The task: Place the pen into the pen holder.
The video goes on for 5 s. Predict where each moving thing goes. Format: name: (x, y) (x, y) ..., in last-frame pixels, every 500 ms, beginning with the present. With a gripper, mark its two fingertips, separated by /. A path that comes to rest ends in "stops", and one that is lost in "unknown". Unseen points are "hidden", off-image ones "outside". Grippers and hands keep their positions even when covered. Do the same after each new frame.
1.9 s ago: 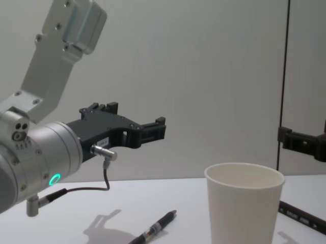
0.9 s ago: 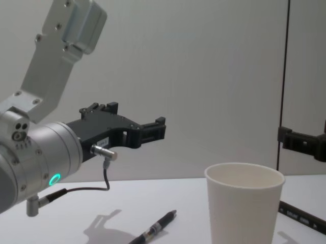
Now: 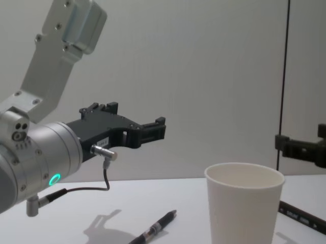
right gripper: (280, 142)/(323, 131) (283, 157)/(316, 144) (277, 171)/(300, 159) (268, 186)/(284, 175) (263, 198)/(278, 186) (260, 207)/(275, 194) (258, 212)/(273, 199) (257, 212)/(273, 199) (258, 212)/(272, 200) (260, 210)/(270, 202) (262, 209)/(268, 204)

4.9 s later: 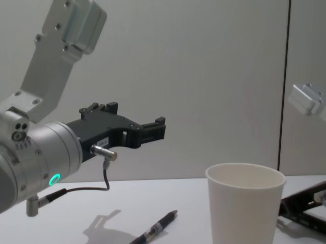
black marker with red ends: (298, 217) (298, 219) (298, 219) (298, 219) (290, 211) (267, 190) (245, 155) (234, 113) (223, 71) (225, 82) (227, 94)
right gripper: (261, 209)/(268, 203) (263, 209)/(268, 204) (263, 209)/(268, 204) (263, 209)/(268, 204) (256, 201)/(262, 196) (240, 178)/(248, 175) (223, 142)/(231, 138) (213, 97)/(223, 93) (203, 51)/(214, 47) (202, 62)/(214, 57) (202, 72)/(213, 67)

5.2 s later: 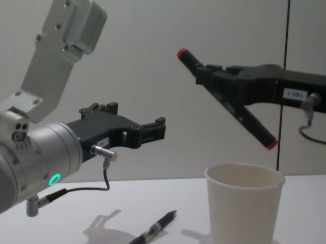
black marker with red ends: (227, 99) (216, 111) (213, 116) (221, 129) (227, 166) (230, 196) stops
right gripper: (201, 76)/(213, 71) (188, 88)/(201, 83) (186, 94)/(198, 88) (195, 108)/(206, 102) (190, 114)/(211, 104) (185, 120)/(216, 105) (199, 95)/(233, 79) (225, 67)/(262, 52) (268, 47)/(304, 36) (300, 51)/(325, 41) (311, 71)/(325, 62)

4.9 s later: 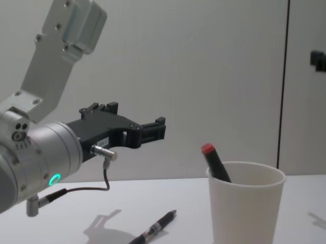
right gripper: (316, 58)/(325, 50) (289, 120)/(325, 112) (284, 134)/(325, 126) stops

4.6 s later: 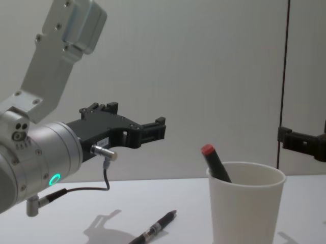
left gripper: (113, 107)/(161, 122) (113, 107)/(161, 122) (112, 116)/(160, 130) (110, 132)/(158, 146) (107, 154)/(155, 165) (107, 173)/(155, 183) (112, 187)/(159, 197) (116, 194)/(163, 205) (117, 196)/(165, 207) stops

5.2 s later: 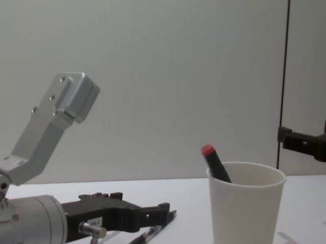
left gripper: (118, 197)/(165, 208) (118, 197)/(165, 208) (116, 199)/(163, 210) (104, 211)/(152, 222) (93, 218)/(141, 230) (102, 205)/(149, 222) (113, 210)/(160, 231) (114, 219)/(161, 238) (113, 230)/(160, 243) (109, 235)/(155, 243) (113, 237)/(145, 243)

